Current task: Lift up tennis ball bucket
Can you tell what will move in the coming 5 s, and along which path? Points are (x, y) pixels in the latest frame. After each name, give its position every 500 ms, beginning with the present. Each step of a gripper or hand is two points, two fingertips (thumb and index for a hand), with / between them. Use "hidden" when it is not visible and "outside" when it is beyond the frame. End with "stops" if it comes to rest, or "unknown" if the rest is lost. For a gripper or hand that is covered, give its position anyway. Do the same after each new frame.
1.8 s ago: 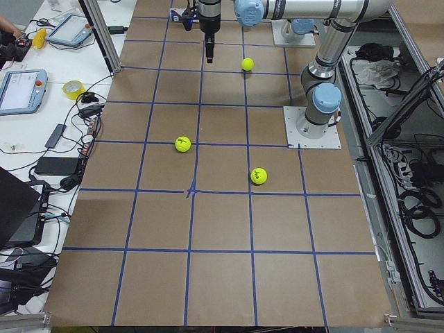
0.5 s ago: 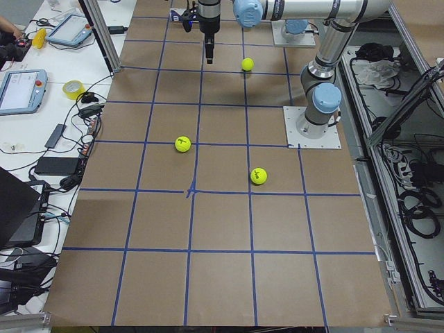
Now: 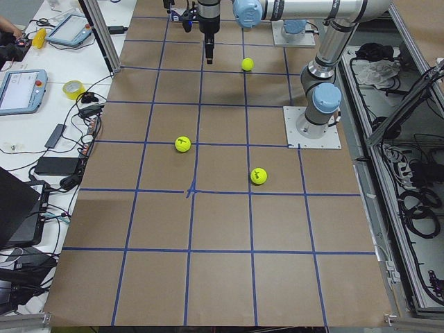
clear tennis ball can: (182, 15) (182, 15) (182, 15) (183, 24) (185, 39) (186, 55) (188, 65) (190, 68) (192, 72) stops
right gripper: (210, 64)/(210, 59) (210, 64)/(210, 59) (210, 64)/(210, 59) (209, 64)/(209, 59) (208, 63)/(209, 59) (208, 63)/(208, 58) (207, 63)/(208, 59) (207, 64)/(207, 59) (206, 64)/(207, 59) (204, 68)/(204, 63) (199, 75)/(199, 69)
left gripper: (169, 13)/(170, 8) (169, 15)/(171, 10) (170, 17)/(172, 12) (172, 25)/(176, 22) (176, 41)/(184, 39) (179, 57)/(191, 56) (181, 64)/(196, 64) (182, 61)/(198, 62) (183, 59)/(200, 60) (184, 58)/(201, 59) outside
human hand on the right: outside outside (442, 266)/(438, 264) (432, 245)/(428, 244) (413, 205)/(409, 206) (394, 165)/(391, 168) (388, 142)/(385, 145) (394, 136)/(391, 139) (400, 130)/(397, 133) (409, 122)/(405, 124) (421, 113)/(416, 111)

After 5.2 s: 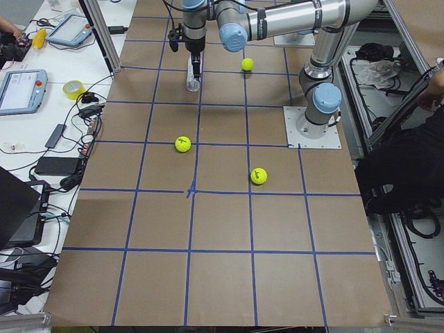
clear tennis ball can: (194, 74) (194, 74) (194, 74) (194, 74) (194, 74) (193, 73) (191, 73) (188, 72) (177, 74) (166, 75) (167, 73)
right gripper: (196, 78)/(196, 72) (185, 88)/(185, 82) (181, 93)/(182, 86) (182, 94)/(184, 87) (188, 92)/(188, 85) (191, 89)/(191, 83) (191, 86)/(191, 82) (189, 83)/(189, 79) (176, 74)/(176, 71) (163, 65)/(163, 62) (165, 61)/(165, 58)
human hand on the right: (427, 108)/(420, 105) outside outside outside outside (417, 95)/(412, 91) (407, 108)/(402, 106) (398, 120)/(392, 118) (393, 112)/(387, 113) (389, 104)/(381, 107) (388, 104)/(380, 108)

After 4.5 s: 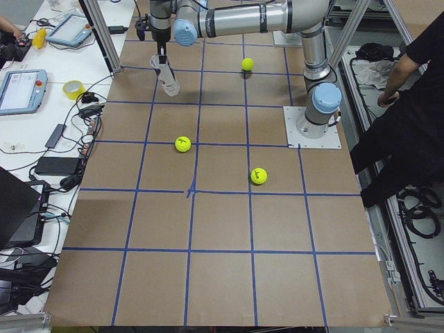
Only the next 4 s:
clear tennis ball can: (165, 75) (167, 73) (170, 70) (172, 70) (174, 70) stops
right gripper: (162, 64)/(162, 61) (165, 60)/(165, 58) (168, 57)/(168, 55) (171, 54)/(171, 51) (173, 51)/(173, 47) (176, 48)/(176, 43) (185, 52)/(185, 48) (194, 57)/(194, 52) (200, 60)/(200, 55)
human hand on the right: (388, 103)/(381, 107) (388, 104)/(380, 108) (387, 104)/(379, 109) (384, 104)/(376, 107) (377, 102)/(369, 105) (372, 101)/(364, 102) (380, 99)/(373, 100) (389, 98)/(382, 98) (395, 96)/(388, 96)

